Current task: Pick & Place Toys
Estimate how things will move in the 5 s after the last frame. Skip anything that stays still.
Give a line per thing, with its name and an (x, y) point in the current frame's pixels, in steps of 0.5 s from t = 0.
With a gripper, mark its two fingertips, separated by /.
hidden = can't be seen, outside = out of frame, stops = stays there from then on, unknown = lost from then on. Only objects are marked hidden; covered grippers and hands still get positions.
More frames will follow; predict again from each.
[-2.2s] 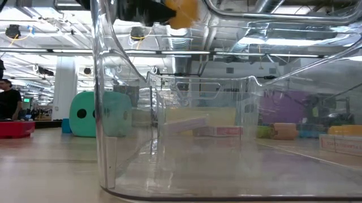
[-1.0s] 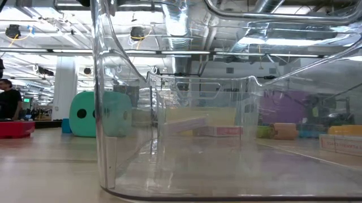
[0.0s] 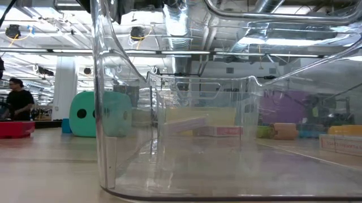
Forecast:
orange toy block: hidden hidden (212, 55) (207, 84) (203, 108) hidden hidden hidden hidden hidden hidden
robot's left gripper: outside (190, 24)/(186, 25) (137, 42)/(125, 38) (119, 30)/(110, 27) (118, 29)/(110, 26) (118, 29)/(110, 26) (118, 28)/(111, 26) (118, 29)/(111, 27) (118, 30)/(111, 27) stops
robot's right gripper: outside outside (210, 40)/(218, 41) (205, 79)/(210, 81) (201, 102)/(205, 103) (207, 101)/(209, 98) (213, 110)/(215, 105) (214, 112)/(217, 100) (209, 96)/(216, 86) (211, 66)/(223, 61) (237, 66)/(253, 61)

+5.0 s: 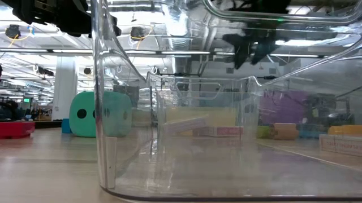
orange toy block: (347, 133) (347, 133) (347, 133) (347, 133) (347, 133) (347, 133) (347, 133) (345, 131) (311, 109) (277, 90) (245, 72)
robot's left gripper: (117, 32)/(110, 30) (117, 31)/(110, 29) (117, 32)/(109, 30) (119, 29)/(111, 27) (123, 18)/(116, 16) (126, 9)/(119, 6) (126, 9)/(119, 6) (124, 13)/(118, 11) (108, 12)/(106, 10) outside (88, 8)/(91, 7)
robot's right gripper: (237, 66)/(253, 61) (264, 60)/(279, 57) (291, 70)/(303, 66) (330, 98)/(337, 93) (344, 107)/(351, 101) outside outside outside (338, 117)/(339, 113) (242, 48)/(246, 48) (214, 43)/(219, 43)

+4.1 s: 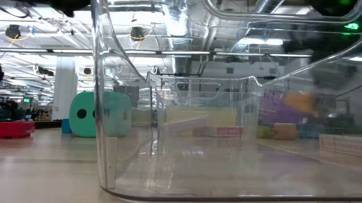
orange toy block: (302, 103) (270, 86) (238, 69) (206, 52) (201, 92) (198, 108) hidden hidden hidden hidden hidden
robot's left gripper: (100, 0)/outside (92, 1)/outside (88, 8)/(91, 7) (89, 9)/(91, 7) (90, 10)/(93, 9) (93, 12)/(96, 11) (93, 12)/(95, 10) (93, 12)/(95, 11) (93, 14)/(96, 13) (101, 9)/(102, 7) (115, 14)/(117, 12)
robot's right gripper: (315, 104)/(317, 101) (231, 39)/(235, 40) (210, 44)/(215, 45) (204, 56)/(209, 58) (200, 95)/(206, 96) (199, 104)/(205, 105) (198, 103)/(204, 104) (193, 101)/(204, 102) (196, 73)/(206, 73) (236, 33)/(248, 33) outside

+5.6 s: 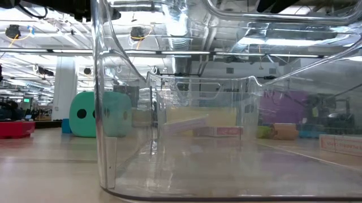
robot's left gripper: (117, 16)/(119, 15) (117, 16)/(119, 15) (117, 16)/(119, 15) (118, 10)/(119, 9) outside (118, 0)/outside (121, 5)/(123, 4) (124, 12)/(126, 12) stops
robot's right gripper: (258, 7)/(271, 10) (278, 9)/(292, 15) outside outside outside outside outside outside outside outside outside

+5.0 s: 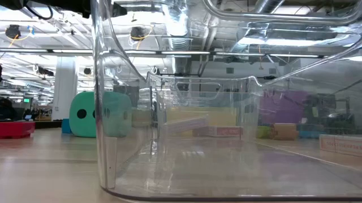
robot's left gripper: (124, 12)/(126, 12) (124, 12)/(126, 12) (126, 14)/(127, 14) (126, 15)/(128, 14) (126, 15)/(128, 15) (126, 15)/(128, 15) (126, 15)/(128, 15) (127, 18)/(129, 18) (132, 19)/(133, 19) stops

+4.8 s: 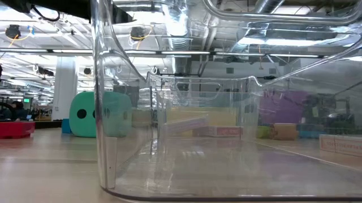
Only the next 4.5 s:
orange toy block: hidden hidden hidden hidden hidden hidden (331, 2) (304, 11) (260, 26) (216, 40)
green foam die: hidden hidden hidden hidden hidden hidden (331, 2) (304, 11) (260, 26) (216, 40)
robot's left gripper: (132, 19)/(133, 19) (132, 19)/(133, 19) (132, 19)/(133, 19) (132, 19)/(133, 19) (132, 19)/(133, 19) (132, 19)/(133, 19) (132, 19)/(133, 19) (132, 20)/(133, 20) (131, 16)/(132, 16) outside
robot's right gripper: outside outside outside outside outside outside outside outside (208, 1)/(217, 16) (201, 27)/(215, 36)

